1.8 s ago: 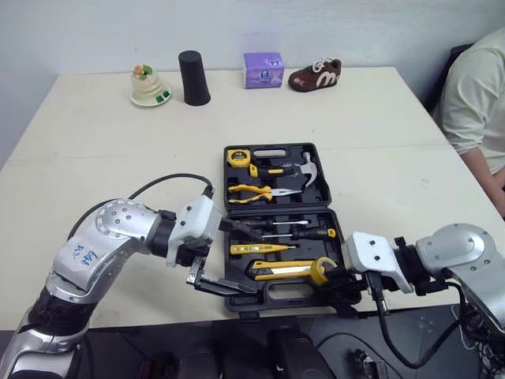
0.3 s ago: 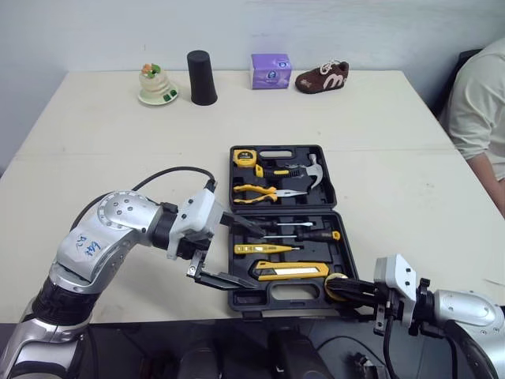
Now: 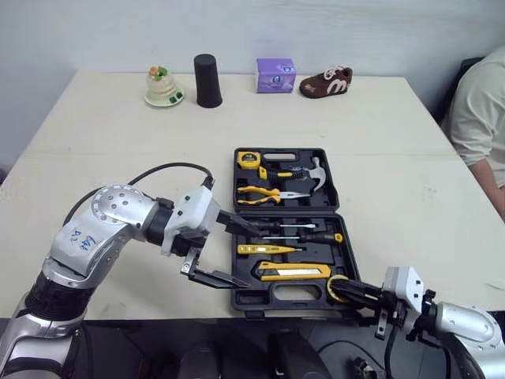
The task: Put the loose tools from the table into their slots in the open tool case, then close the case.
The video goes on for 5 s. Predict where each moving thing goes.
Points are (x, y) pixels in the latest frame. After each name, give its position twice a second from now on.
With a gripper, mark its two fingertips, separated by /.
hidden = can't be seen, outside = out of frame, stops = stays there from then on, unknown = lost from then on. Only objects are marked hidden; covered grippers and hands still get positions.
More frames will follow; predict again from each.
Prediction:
yellow tape roll: (339, 289) (338, 290) (344, 291) (338, 285) (333, 278) (331, 277) (330, 277) (329, 276) (329, 276) (327, 274) (317, 266)
black plastic tool case: (291, 234) (290, 235) (295, 234) (290, 229) (285, 225) (284, 224) (283, 223) (281, 221) (281, 221) (280, 221) (275, 219)
left gripper: (261, 233)/(252, 286) (263, 227)/(252, 278) (215, 219)/(216, 225) (221, 212)/(222, 218) (228, 206)/(227, 211) (218, 192)/(221, 200) (237, 181)/(235, 186) (239, 183)/(234, 188) (239, 184)/(232, 191) (235, 184)/(230, 193) (219, 179)/(224, 193)
right gripper: (331, 283)/(331, 290) (328, 283)/(329, 291) (364, 218)/(361, 223) (347, 210)/(346, 215) (331, 202)/(331, 207) (348, 180)/(336, 192) (341, 165)/(318, 178) (335, 172)/(317, 181) (324, 175)/(316, 184) (318, 177)/(316, 187) (335, 179)/(320, 194)

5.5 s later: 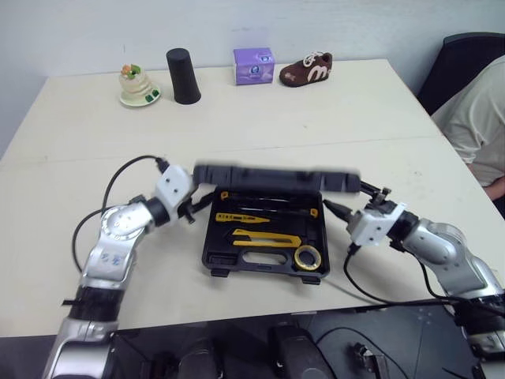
black plastic tool case: (271, 218) (277, 233) (287, 233) (292, 226) (295, 229) (295, 231) (294, 231) (294, 231) (289, 230) (293, 232) (294, 233)
left gripper: (204, 173)/(219, 193) (162, 218)/(172, 243) (223, 172)/(226, 176) (244, 179)/(246, 183) (238, 207)/(239, 211) (284, 194)/(287, 198) (332, 188)/(334, 193) (335, 188)/(337, 193) (335, 192)/(336, 197) (328, 236)/(327, 243) (324, 263)/(322, 269)
right gripper: (353, 181)/(323, 201) (362, 256)/(357, 290) (334, 296)/(335, 302) (335, 263)/(338, 269) (344, 238)/(345, 241) (352, 215)/(353, 218) (352, 205)/(353, 208) (348, 203)/(349, 206) (342, 201)/(343, 205) (359, 253)/(360, 256) (351, 276)/(352, 280)

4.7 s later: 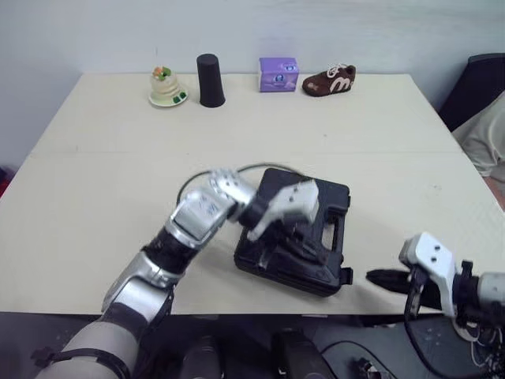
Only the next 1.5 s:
right gripper: (366, 273)/(366, 277) (349, 276)/(349, 280) (342, 271)/(342, 275) (337, 265)/(338, 268)

